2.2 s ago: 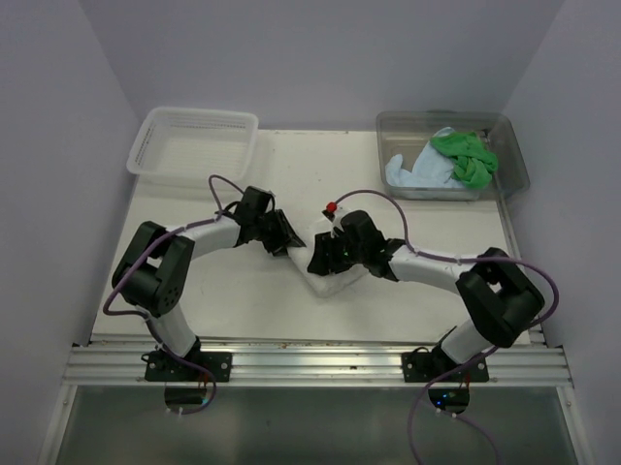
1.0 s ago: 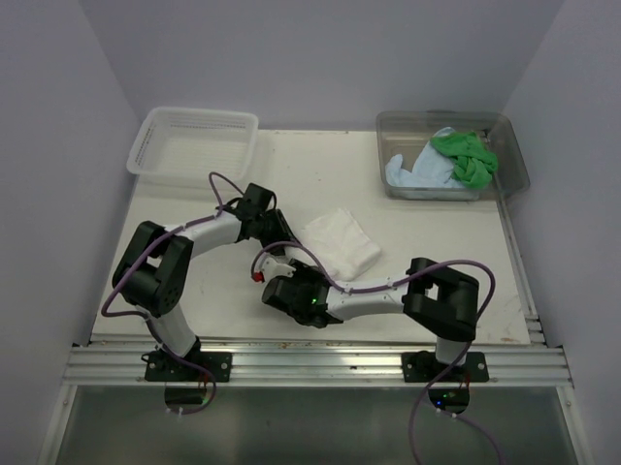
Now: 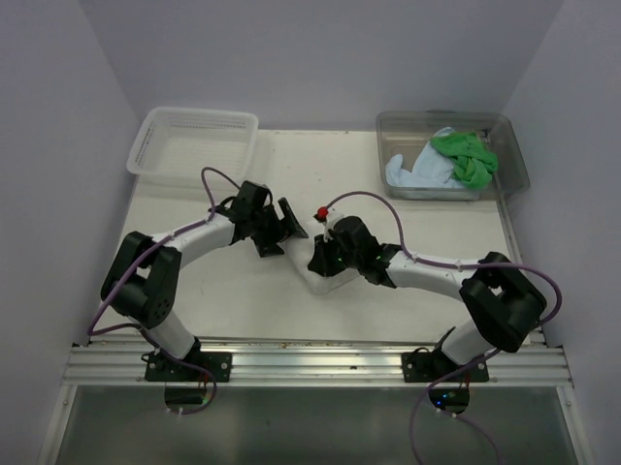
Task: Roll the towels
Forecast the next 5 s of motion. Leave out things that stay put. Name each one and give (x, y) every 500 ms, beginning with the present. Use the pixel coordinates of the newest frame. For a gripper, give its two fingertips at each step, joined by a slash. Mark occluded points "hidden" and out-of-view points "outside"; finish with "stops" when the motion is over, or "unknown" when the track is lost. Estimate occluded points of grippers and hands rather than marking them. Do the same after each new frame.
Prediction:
white towel: (331, 252) (328, 259) (328, 259) (326, 259) (325, 260) (325, 260) (322, 262) (319, 265) (315, 269) stops
robot's left gripper: (284, 251)/(306, 236) (288, 252)/(311, 237) (293, 253)/(310, 243) (294, 253)/(307, 245) (294, 253)/(307, 245) (293, 254)/(308, 245) (290, 255)/(314, 239) (291, 255)/(314, 240) (297, 254)/(306, 248) stops
robot's right gripper: (310, 267)/(312, 266) (309, 268)/(311, 268) (310, 267)/(311, 268) (302, 263)/(324, 256) (291, 289)/(315, 264) (307, 277)/(313, 270) (315, 270)/(320, 266) (312, 272)/(317, 270) (305, 276)/(321, 276) (323, 268)/(342, 270) (325, 260)/(342, 265)

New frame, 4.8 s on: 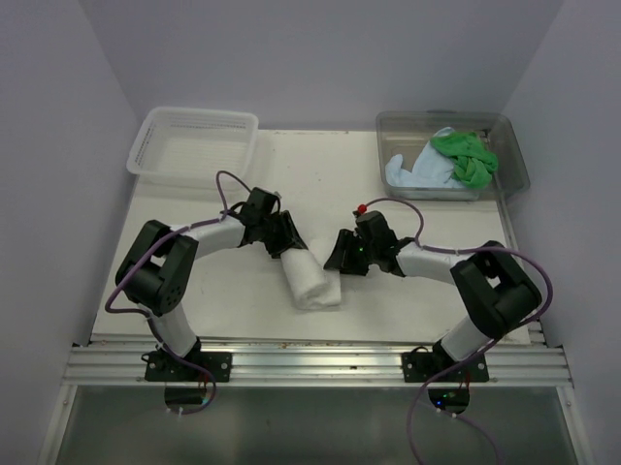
white towel: (312, 269) (312, 269) (315, 261) (318, 253) (322, 252) stops
robot's left gripper: (296, 255)/(306, 249) (297, 256)/(307, 252) (298, 254)/(308, 251) (306, 245)/(316, 241) (308, 243)/(318, 240) (309, 246)/(318, 242) (308, 246)/(317, 242) (307, 248)/(317, 243) (308, 250)/(318, 244) (308, 250)/(318, 244) (305, 252)/(324, 240)
robot's right gripper: (325, 266)/(338, 270) (330, 261)/(331, 261) (328, 250)/(328, 250) (332, 236)/(332, 236) (334, 232)/(337, 232) (317, 219)/(342, 213) (290, 251)/(314, 232) (294, 253)/(317, 237) (297, 255)/(323, 238) (300, 268)/(318, 252) (312, 261)/(315, 259)

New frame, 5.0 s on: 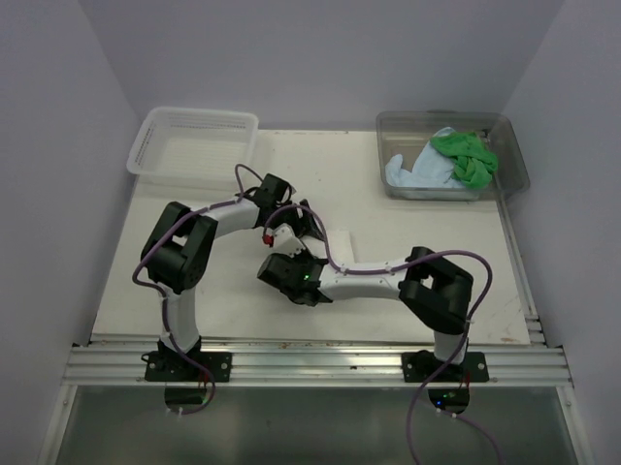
white towel: (323, 257) (325, 259) (319, 262) (315, 262) (314, 262) (314, 259) (314, 259) (315, 253) (315, 251) (316, 250) (317, 243)
robot's left gripper: (305, 252)/(324, 240) (302, 250)/(323, 237) (298, 245)/(321, 231) (299, 247)/(320, 234) (304, 244)/(321, 234) (306, 239)/(322, 232) (291, 231)/(318, 224) (286, 253)/(310, 242) (302, 258)/(322, 242) (309, 252)/(320, 243) (315, 246)/(323, 239)
robot's right gripper: (312, 261)/(315, 259) (318, 260)/(323, 260) (317, 259)/(321, 260) (316, 257)/(319, 259) (314, 255)/(316, 257) (312, 252)/(317, 255) (315, 251)/(317, 253) (317, 250)/(319, 252) (317, 250)/(318, 252) (315, 250)/(318, 252) (319, 250)/(339, 253)

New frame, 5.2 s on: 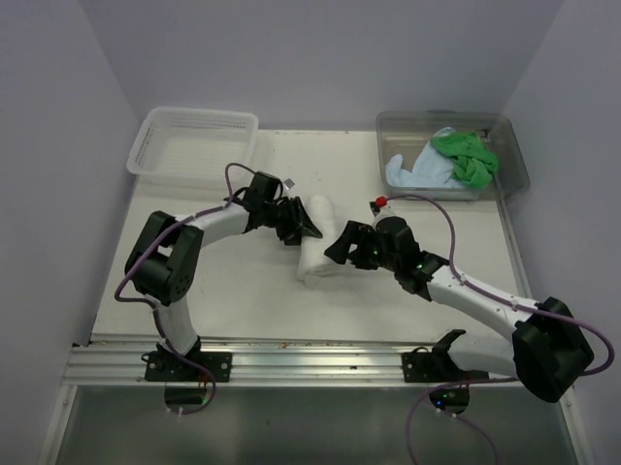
white towel: (318, 239) (284, 187) (223, 98) (221, 132) (224, 155) (233, 161) (238, 165) (236, 167) (239, 171) (247, 170) (247, 171)
white plastic basket: (193, 147) (193, 147) (193, 147) (193, 147) (203, 156) (211, 162) (216, 166) (211, 171) (205, 178) (211, 182) (212, 181)
robot's left gripper: (313, 242)/(321, 236) (284, 200)/(290, 193) (218, 106)/(224, 99) (219, 138)/(222, 131) (221, 166)/(226, 159) (237, 168)/(243, 162) (232, 172)/(239, 166) (232, 173)/(239, 167) (234, 180)/(241, 175) (245, 177)/(249, 170) (245, 179)/(248, 172)
robot's right gripper: (326, 252)/(347, 255) (342, 248)/(363, 254) (342, 252)/(364, 257) (339, 253)/(361, 258) (332, 256)/(354, 261) (319, 237)/(339, 242) (275, 179)/(289, 188) (263, 181)/(266, 183) (263, 176)/(265, 177) stops

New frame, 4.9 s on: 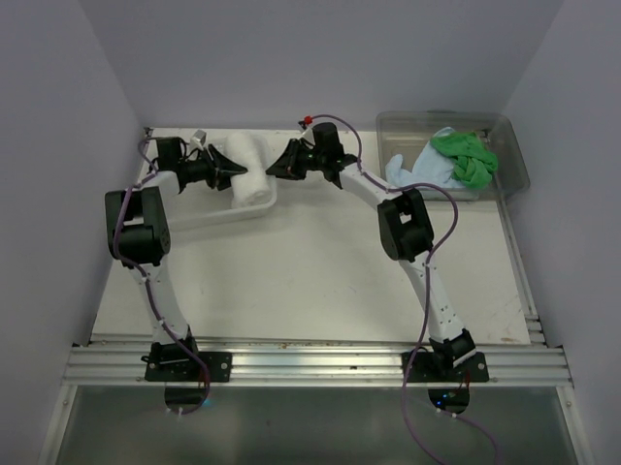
robot's left gripper: (245, 178)/(248, 171) (239, 188)/(244, 182) (244, 187)/(249, 180) (237, 194)/(252, 179) (232, 195)/(251, 179) (225, 177)/(247, 163) (233, 154)/(252, 142) (240, 156)/(257, 144) (231, 144)/(254, 132) (239, 207)/(267, 203) (225, 251)/(256, 244)
robot's right gripper: (267, 175)/(269, 176) (268, 177)/(269, 178) (268, 176)/(270, 177) (268, 176)/(270, 177) (268, 177)/(270, 178) (261, 183)/(271, 188) (262, 176)/(282, 185) (296, 168)/(320, 175) (320, 184)/(348, 188) (379, 213)/(414, 218) (391, 218)/(426, 224)

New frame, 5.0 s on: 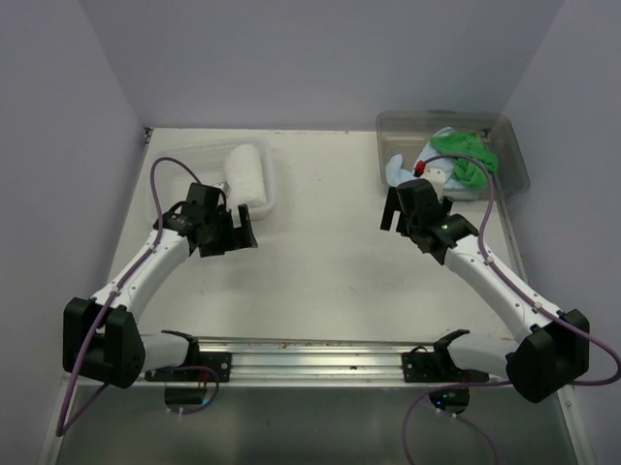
white towel: (246, 176) (246, 172) (245, 168) (242, 162) stops
white plastic basket: (212, 181) (211, 178) (211, 174) (208, 169) stops
green towel: (467, 158) (467, 158) (467, 158) (466, 158) (464, 157) (406, 186) (359, 216) (353, 230) (359, 223) (329, 217) (308, 221)
robot's left gripper: (225, 251)/(256, 244) (220, 252)/(251, 245) (216, 226)/(246, 218) (212, 216)/(241, 207) (220, 192)/(251, 184) (227, 185)/(256, 175) (215, 180)/(244, 169) (308, 254)/(337, 259) (314, 252)/(314, 252) (290, 217)/(290, 217) (271, 211)/(271, 211)
robot's right gripper: (391, 218)/(426, 224) (398, 223)/(433, 230) (452, 189)/(478, 207) (467, 160)/(489, 177) (473, 172)/(473, 172) (438, 119)/(438, 119) (347, 219)/(371, 219) (379, 240)/(402, 246) (402, 230)/(423, 240) (382, 213)/(401, 226) (372, 194)/(386, 208)

